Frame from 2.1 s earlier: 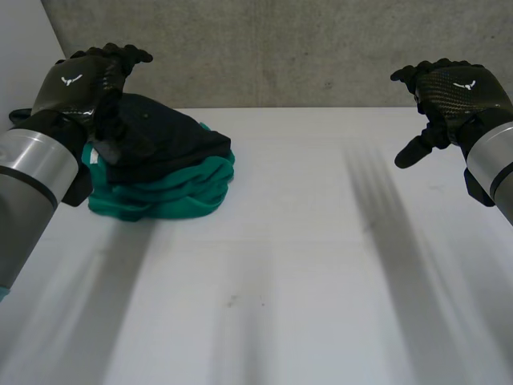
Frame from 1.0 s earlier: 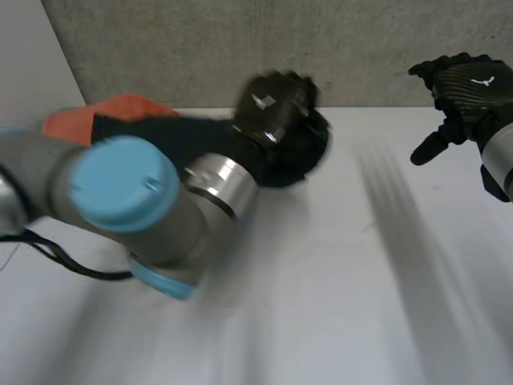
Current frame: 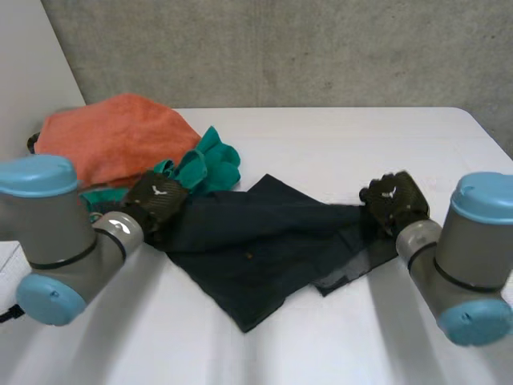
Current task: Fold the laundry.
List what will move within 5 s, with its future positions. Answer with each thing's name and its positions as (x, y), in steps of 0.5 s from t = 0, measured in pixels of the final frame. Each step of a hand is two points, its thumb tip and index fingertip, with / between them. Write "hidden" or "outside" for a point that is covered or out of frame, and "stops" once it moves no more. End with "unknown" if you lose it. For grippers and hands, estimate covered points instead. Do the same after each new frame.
black shorts: (269, 241) (335, 232) (329, 230) (329, 230) (329, 230) (329, 230) (333, 84) (303, 218) (300, 231) (298, 235) (307, 255)
green towel: (175, 180) (175, 181) (163, 175) (109, 151) (80, 176) stops
left robot hand: (178, 226)/(188, 205) (257, 241)/(278, 205) (151, 181)/(170, 135) (73, 95)/(83, 58) (190, 220)/(218, 148) (256, 285)/(273, 255) outside (231, 104)/(251, 31) (223, 264)/(248, 198) (218, 327)/(239, 285) (217, 353)/(238, 324)
right robot hand: (375, 229)/(362, 197) (377, 161)/(366, 122) (385, 225)/(368, 181) (395, 238)/(375, 190) (417, 262)/(387, 188) (394, 301)/(377, 271) outside (396, 127)/(387, 63) (416, 252)/(385, 191) (424, 298)/(391, 253) (451, 310)/(413, 268)

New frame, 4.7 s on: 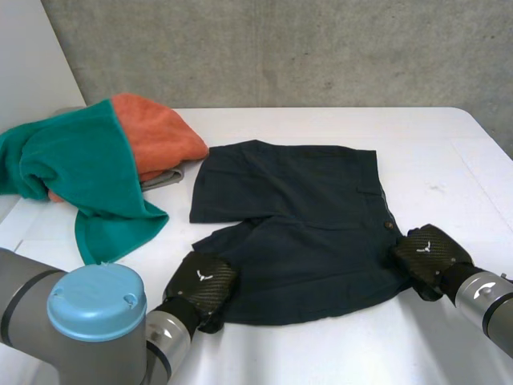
black shorts: (298, 234) (313, 269) (314, 229) (314, 221) (319, 225) (285, 231) (278, 233) (276, 234) (271, 235) (319, 208) (438, 154)
left robot hand: (216, 327)/(234, 298) (218, 371)/(240, 341) (223, 213)/(246, 158) (219, 194)/(245, 127) (215, 192)/(241, 115) (196, 176)/(210, 94) (239, 230)/(260, 159) (265, 232)/(296, 148) (274, 223)/(318, 135) (277, 222)/(333, 143) (288, 221)/(350, 140)
right robot hand: (423, 296)/(394, 260) (469, 319)/(425, 273) (413, 208)/(389, 166) (422, 241)/(401, 197) (435, 211)/(415, 174) (287, 225)/(246, 174) (307, 237)/(280, 176) (335, 252)/(320, 187) (331, 263)/(323, 206) (358, 232)/(355, 198) (470, 171)/(472, 146)

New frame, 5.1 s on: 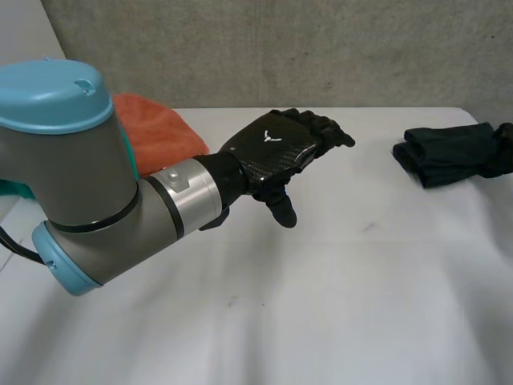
black shorts: (450, 154) (463, 167) stops
green towel: (80, 176) (80, 176) (84, 178) (216, 219) (349, 261) (346, 261) (346, 256) (346, 251) (346, 249) (354, 223) (350, 201)
left robot hand: (291, 225)/(354, 144) (280, 208)/(329, 122) (91, 164)/(109, 119) (185, 182)/(209, 121) (279, 201)/(309, 124) (216, 226)/(239, 179) (194, 234)/(215, 201) (205, 236)/(226, 208) (221, 242)/(239, 220) (221, 240)/(238, 219) (217, 217)/(229, 196)
right robot hand: (483, 172)/(487, 148) outside (437, 241)/(394, 176) (431, 238)/(404, 170) (426, 235)/(414, 164) (396, 279)/(374, 217) (401, 263)/(376, 215) (408, 244)/(382, 202) (399, 251)/(372, 208) (377, 187)/(353, 147) (369, 173)/(348, 124)

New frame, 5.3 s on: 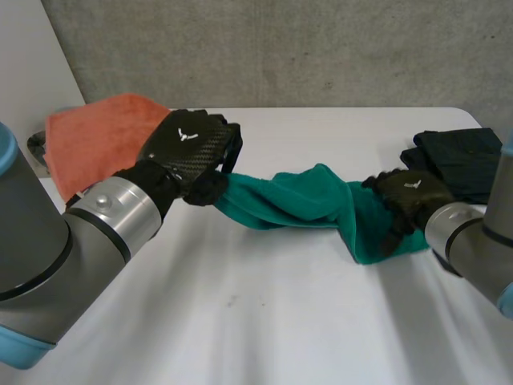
green towel: (330, 209) (314, 183) (284, 174) (255, 198) (248, 191) (233, 177) (227, 185) (245, 164) (297, 108) (321, 160) (331, 196)
left robot hand: (220, 190)/(227, 172) (185, 114)/(188, 97) (149, 77)/(149, 60) (163, 106)/(164, 90) (163, 91)/(164, 75) (138, 70)/(137, 54) (125, 81)/(123, 66) (130, 71)/(130, 57) (141, 35)/(147, 21) (170, 159)/(180, 136) (181, 184)/(193, 158)
right robot hand: (385, 252)/(363, 184) (403, 177)/(391, 147) (433, 116)/(419, 72) (383, 187)/(368, 132) (350, 230)/(333, 199) (356, 214)/(342, 176) (347, 227)/(333, 187) (366, 159)/(353, 132) (439, 44)/(429, 20) (405, 154)/(386, 128) (398, 202)/(376, 146)

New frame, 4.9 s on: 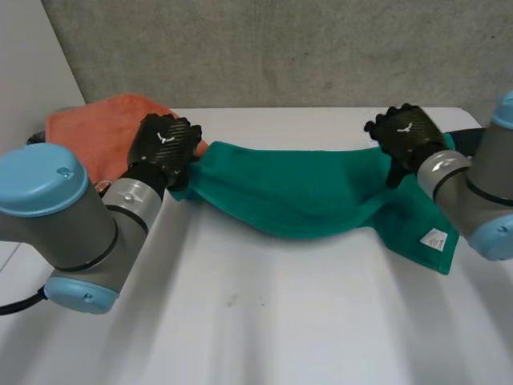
green towel: (330, 197) (333, 194) (333, 194) (328, 189) (317, 190) (303, 229) (301, 232) (299, 234) (298, 234) (296, 222) (295, 215)
left robot hand: (182, 184)/(194, 158) (179, 181)/(190, 157) (176, 180)/(188, 157) (168, 174)/(178, 152) (137, 164)/(144, 144) (127, 220)/(138, 202) (127, 230)/(140, 210) (127, 239)/(141, 218) (130, 239)/(146, 211) (145, 197)/(162, 145) (160, 185)/(178, 130)
right robot hand: (390, 185)/(366, 128) (429, 269)/(416, 218) (430, 270)/(420, 233) (445, 237)/(430, 217) (479, 216)/(460, 195) (484, 227)/(460, 206) (481, 238)/(454, 214) (477, 249)/(449, 222) (470, 250)/(440, 217) (445, 207)/(418, 159) (422, 198)/(396, 145)

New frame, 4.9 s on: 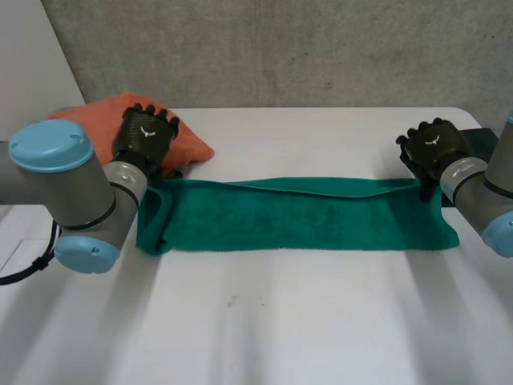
green towel: (295, 215) (295, 215) (305, 202) (317, 172) (307, 201) (300, 210) (324, 215) (341, 220) (302, 223) (295, 233) (274, 237)
left robot hand: (157, 183)/(177, 120) (169, 192)/(180, 171) (168, 196)/(180, 173) (169, 195)/(180, 175) (155, 187)/(166, 153) (155, 231)/(169, 197) (150, 239)/(165, 196) (140, 222)/(156, 172) (179, 206)/(197, 152) (224, 195)/(244, 138) (204, 201)/(222, 143)
right robot hand: (426, 199)/(398, 140) (406, 193)/(388, 164) (418, 156)/(402, 128) (445, 100)/(433, 74) (433, 155)/(421, 131) (438, 220)/(423, 173) (483, 223)/(471, 185) outside (302, 253)/(277, 209) (339, 266)/(309, 206) (265, 266)/(228, 205)

